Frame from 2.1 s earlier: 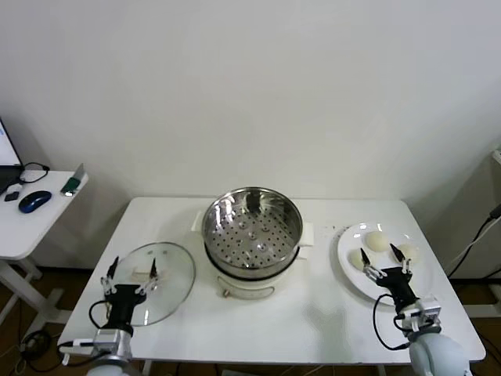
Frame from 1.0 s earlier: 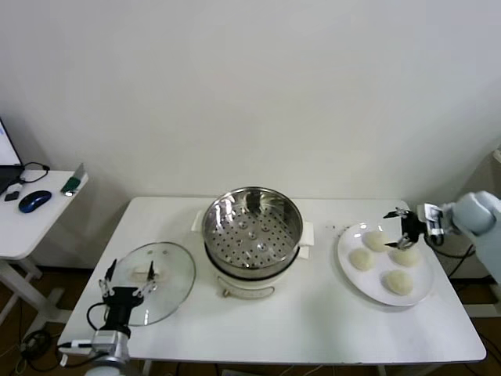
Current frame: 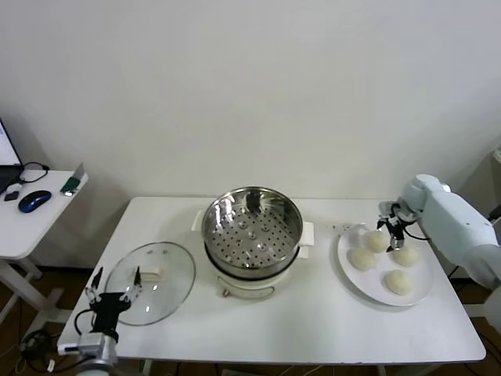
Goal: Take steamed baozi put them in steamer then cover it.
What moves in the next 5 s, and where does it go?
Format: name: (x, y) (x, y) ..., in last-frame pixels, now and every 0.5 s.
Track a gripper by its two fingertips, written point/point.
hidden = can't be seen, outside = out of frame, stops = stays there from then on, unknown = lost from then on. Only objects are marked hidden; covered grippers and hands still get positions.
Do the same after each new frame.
white baozi: (377, 240) (375, 240) (370, 224) (366, 208) (316, 177) (270, 186) (252, 211) stops
robot's left gripper: (100, 267)/(136, 266) (97, 272)/(133, 270) (96, 274)/(132, 272) (97, 278)/(133, 276) (101, 282)/(136, 281) (98, 281)/(134, 281) (97, 286)/(133, 285) (96, 288)/(132, 286) (95, 288)/(132, 286) (100, 287)/(136, 286) (96, 292)/(134, 290)
robot's right gripper: (381, 230)/(390, 253) (375, 231)/(383, 253) (376, 229)/(382, 247) (352, 191)/(364, 208) (291, 168)/(311, 179) (256, 192)/(278, 195) (242, 213)/(265, 212) (241, 213)/(268, 213) (256, 190)/(284, 196) (328, 187)/(343, 211) (365, 226)/(374, 250)

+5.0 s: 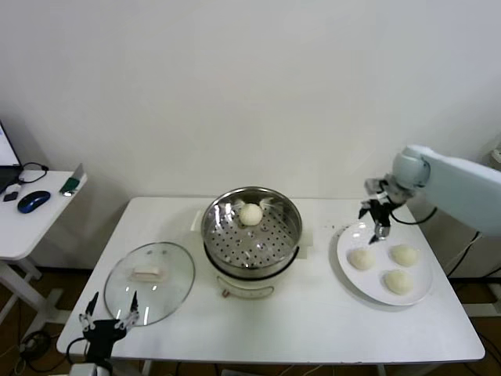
white baozi: (362, 258) (362, 258) (361, 257) (345, 245) (307, 217) (268, 188) (251, 198) (239, 217) (228, 236) stops
robot's left gripper: (96, 292)/(134, 290) (95, 294)/(133, 291) (94, 295)/(131, 292) (95, 296)/(132, 293) (103, 293)/(140, 292) (112, 288)/(148, 288) (108, 288)/(145, 288) (108, 288)/(144, 288) (108, 289)/(144, 289) (106, 290)/(143, 290) (103, 291)/(141, 292)
robot's right gripper: (365, 226)/(374, 250) (364, 244)/(371, 268) (363, 250)/(368, 269) (360, 233)/(364, 250) (331, 180)/(334, 198) (265, 175)/(268, 193) (238, 206)/(241, 224) (230, 224)/(234, 245) (237, 214)/(243, 238) (295, 195)/(304, 220) (367, 232)/(378, 258)

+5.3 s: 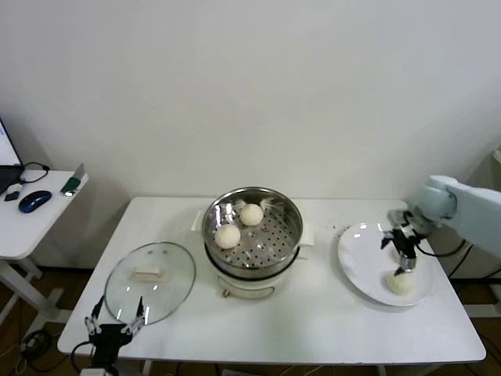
white baozi: (398, 282) (398, 282) (397, 279) (392, 267) (354, 219) (303, 202) (284, 223) (266, 244) (254, 256) stops
robot's left gripper: (103, 295)/(140, 295) (102, 298)/(139, 298) (104, 298)/(140, 298) (105, 299)/(142, 299) (106, 300)/(143, 300) (104, 304)/(140, 304) stops
robot's right gripper: (388, 254)/(401, 281) (401, 270)/(414, 297) (399, 272)/(410, 295) (391, 260)/(403, 281) (343, 201)/(363, 216) (278, 200)/(303, 206) (253, 243)/(279, 242) (244, 257)/(273, 254) (246, 232)/(277, 234) (303, 191)/(322, 213) (378, 213)/(389, 237)

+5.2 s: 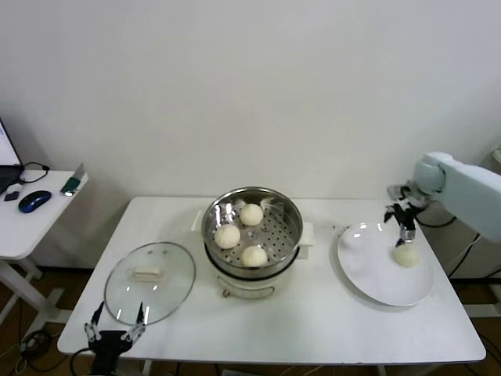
white baozi: (406, 255) (406, 255) (406, 255) (392, 238) (369, 208) (319, 185) (272, 197) (273, 213) (274, 228) (274, 234) (274, 234)
robot's left gripper: (102, 301)/(140, 301) (101, 303)/(139, 303) (101, 305)/(139, 304) (100, 305)/(138, 305) (106, 302)/(143, 302) (110, 294)/(148, 294) (113, 288)/(151, 290) (114, 288)/(152, 290) (114, 288)/(152, 289) (111, 284)/(149, 286) (110, 280)/(148, 282)
robot's right gripper: (390, 225)/(400, 249) (406, 239)/(416, 263) (406, 244)/(416, 268) (408, 245)/(416, 264) (376, 205)/(378, 224) (312, 161)/(313, 180) (278, 190)/(280, 210) (279, 218)/(282, 237) (280, 219)/(284, 243) (282, 204)/(286, 229) (295, 174)/(293, 200)

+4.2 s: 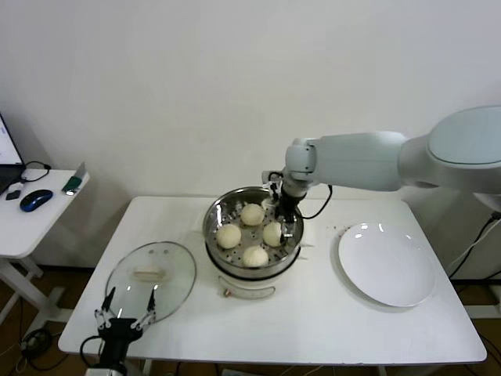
glass lid with white handle: (150, 283) (150, 283) (150, 283) (150, 283) (150, 283) (150, 283) (150, 283) (150, 283) (151, 282) (149, 280) (137, 275)
robot's left gripper: (114, 287)/(151, 288) (109, 282)/(147, 283) (107, 280)/(146, 282) (105, 274)/(144, 279) (105, 263)/(137, 278) (128, 262)/(141, 282) (144, 262)/(150, 281) (145, 253)/(149, 272) (146, 247)/(150, 265) (151, 251)/(153, 259) (142, 249)/(142, 251)
robot's right gripper: (280, 217)/(284, 242) (286, 189)/(288, 214) (302, 171)/(295, 196) (327, 161)/(308, 181) (358, 179)/(333, 189) (385, 213)/(357, 216) (398, 229)/(370, 231) (403, 237)/(374, 239) (402, 242)/(373, 244) stops

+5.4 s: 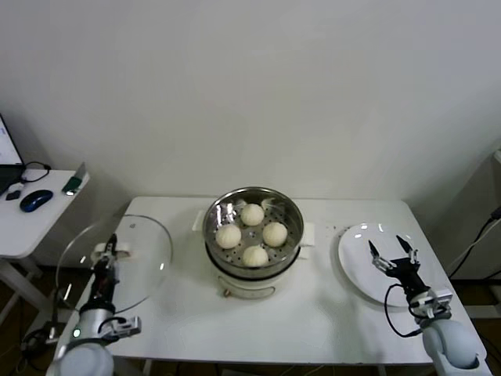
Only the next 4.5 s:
glass lid with white handle: (114, 264) (150, 239) (197, 221) (242, 213) (253, 221) (254, 226) stops
robot's left gripper: (116, 237)/(117, 238) (129, 209)/(130, 211) (195, 188)/(196, 190) (238, 184)/(239, 186) (252, 190)/(253, 192) (254, 195)/(254, 197) (253, 197)/(253, 200) (253, 196)/(253, 203) (243, 190)/(246, 211) (220, 197)/(229, 221)
robot's right gripper: (398, 238)/(369, 242) (390, 235)/(362, 241) (392, 236)/(364, 241) (390, 240)/(363, 245) (390, 240)/(363, 245) (389, 239)/(362, 245) (388, 239)/(361, 244) (388, 239)/(361, 244) (390, 237)/(363, 242) (390, 235)/(363, 239)

